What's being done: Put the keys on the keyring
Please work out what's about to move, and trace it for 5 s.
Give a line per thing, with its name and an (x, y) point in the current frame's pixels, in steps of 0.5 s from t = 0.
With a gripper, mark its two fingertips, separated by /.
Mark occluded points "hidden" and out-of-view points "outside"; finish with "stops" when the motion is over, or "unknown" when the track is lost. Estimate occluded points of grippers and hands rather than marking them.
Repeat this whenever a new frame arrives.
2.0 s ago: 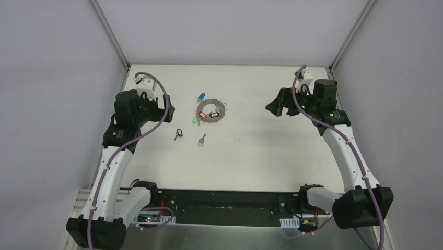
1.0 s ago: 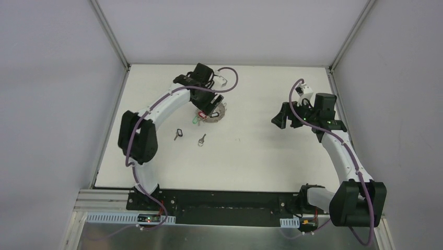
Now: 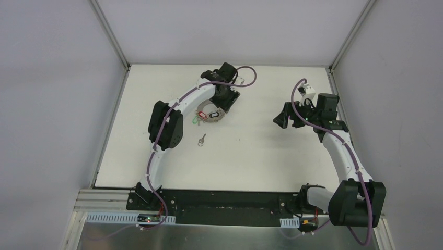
large metal keyring with coloured tags: (210, 110) (210, 110) (210, 110) (211, 111) (224, 112) (240, 119) (230, 125) (229, 137) (237, 139) stops
robot's left gripper: (220, 107)/(227, 112) (224, 107)/(232, 110) (225, 110)/(229, 111) (227, 110)/(227, 110) (230, 110)/(230, 110) (234, 103)/(234, 104) (233, 113)/(234, 113) (239, 122)/(239, 123) (244, 122)/(244, 123) stops
robot's right gripper: (274, 120)/(289, 117) (274, 120)/(289, 117) (274, 120)/(288, 117) (273, 120)/(288, 117) (272, 121)/(286, 117) (264, 119)/(276, 113) (252, 116)/(255, 108) (244, 120)/(245, 116) (243, 123)/(243, 120) (243, 125)/(243, 124) (244, 125)/(244, 125)

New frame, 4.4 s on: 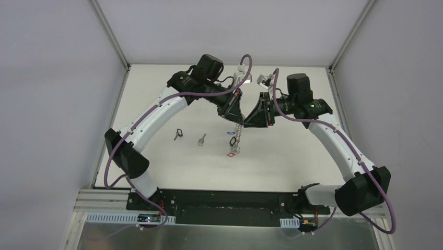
large metal keyring with coloured tags: (237, 137) (236, 137) (248, 135) (242, 133) (242, 131) (240, 129) (238, 128) (235, 128) (237, 135) (239, 142) (239, 141)
robot's left gripper: (245, 122)/(245, 122) (245, 122)/(245, 123) (246, 120)/(246, 121) (239, 117)/(241, 121) (245, 112)/(246, 115) (244, 115)/(245, 117) (245, 115)/(245, 115) (239, 117)/(239, 118) (238, 126)/(238, 127) (239, 128)/(239, 129) (240, 129)/(241, 129)
robot's right gripper: (243, 125)/(243, 123) (244, 125)/(244, 125) (246, 124)/(246, 124) (246, 120)/(246, 120) (245, 118)/(245, 118) (246, 115)/(246, 115) (246, 115)/(246, 115) (247, 118)/(248, 115) (242, 127)/(242, 123) (241, 126)/(241, 124) (240, 128)/(240, 127)

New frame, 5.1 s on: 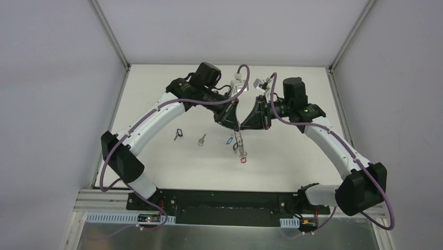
large metal keyring with coloured tags: (239, 140) (239, 132) (239, 123) (239, 117) (237, 121) (236, 125) (231, 134) (234, 140) (232, 141) (235, 133) (235, 123)
robot's left gripper: (240, 129)/(241, 129) (235, 109)/(237, 111) (239, 99)/(240, 102) (242, 100)/(243, 102) (245, 103)/(245, 103) (240, 111)/(241, 111) (235, 123)/(235, 123) (235, 126)/(235, 126) (236, 126)/(236, 127) (233, 119)/(234, 122) (237, 112)/(239, 115)
robot's right gripper: (240, 128)/(240, 128) (240, 112)/(240, 112) (244, 102)/(244, 102) (245, 100)/(245, 100) (245, 102)/(245, 102) (244, 108)/(244, 107) (239, 122)/(239, 118) (238, 128)/(237, 124) (236, 127)/(236, 126) (235, 117)/(235, 117) (238, 107)/(238, 107)

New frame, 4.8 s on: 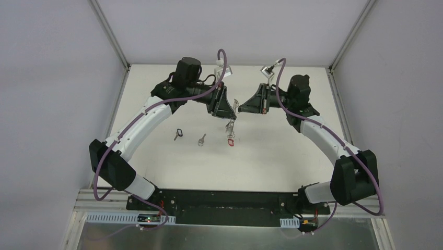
large metal keyring with coloured tags: (233, 121) (239, 127) (241, 123) (240, 122) (240, 122) (241, 125) (238, 130) (234, 136) (232, 141) (234, 142) (241, 125)
robot's left gripper: (235, 113)/(237, 116) (236, 106)/(238, 107) (234, 104)/(235, 105) (239, 109)/(240, 110) (240, 108)/(241, 108) (242, 109)/(242, 109) (233, 120)/(234, 120) (232, 127)/(232, 127) (233, 130)/(233, 131) (234, 130)/(234, 130) (232, 110)/(236, 114)
robot's right gripper: (238, 109)/(238, 109) (240, 108)/(240, 108) (242, 106)/(242, 106) (241, 105)/(241, 105) (241, 106)/(241, 106) (241, 107)/(241, 107) (242, 111)/(242, 108) (235, 128)/(235, 125) (235, 130)/(234, 129) (234, 127)/(234, 127) (245, 105)/(245, 105)

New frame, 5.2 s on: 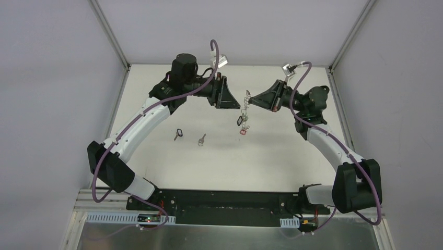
large metal keyring with coloured tags: (245, 112) (247, 113) (248, 115) (248, 118) (248, 122) (233, 136) (228, 133) (228, 142) (229, 150) (230, 157) (227, 165)
robot's left gripper: (237, 101)/(240, 105) (243, 95)/(246, 97) (248, 99)/(250, 100) (250, 101)/(251, 101) (249, 106)/(249, 106) (237, 122)/(238, 122) (231, 125)/(231, 125) (228, 125)/(228, 126) (228, 132)/(228, 133) (228, 143)/(228, 144) (233, 153)/(233, 153)
robot's right gripper: (249, 100)/(249, 100) (251, 99)/(251, 99) (252, 98)/(252, 98) (252, 98)/(252, 98) (252, 103)/(252, 102) (255, 113)/(256, 105) (256, 122)/(258, 114) (260, 122)/(261, 115) (260, 122)/(261, 115) (260, 125)/(261, 116) (261, 129)/(261, 118)

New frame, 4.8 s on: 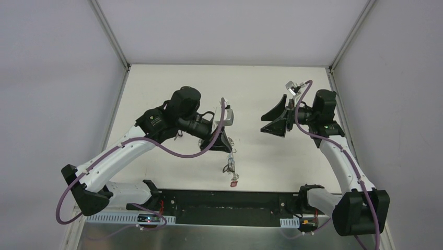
large metal keyring with coloured tags: (230, 162) (220, 172) (209, 183) (204, 185) (217, 159) (210, 145) (209, 136) (210, 128) (204, 136) (203, 123) (173, 115)
robot's left gripper: (232, 149)/(232, 150) (230, 155)/(229, 155) (210, 167)/(210, 167) (199, 176)/(199, 176) (217, 152)/(217, 153) (214, 131)/(215, 132) (205, 121)/(206, 122) (204, 120)/(205, 120) (205, 119)/(205, 120) (196, 114)/(197, 115) (168, 104)/(168, 104)
robot's right gripper: (261, 129)/(261, 118) (256, 128)/(258, 118) (250, 129)/(253, 120) (249, 130)/(252, 121) (247, 130)/(248, 119) (240, 125)/(244, 117) (232, 123)/(238, 117) (231, 126)/(235, 120) (231, 128)/(235, 121) (226, 128)/(231, 121) (210, 139)/(216, 132)

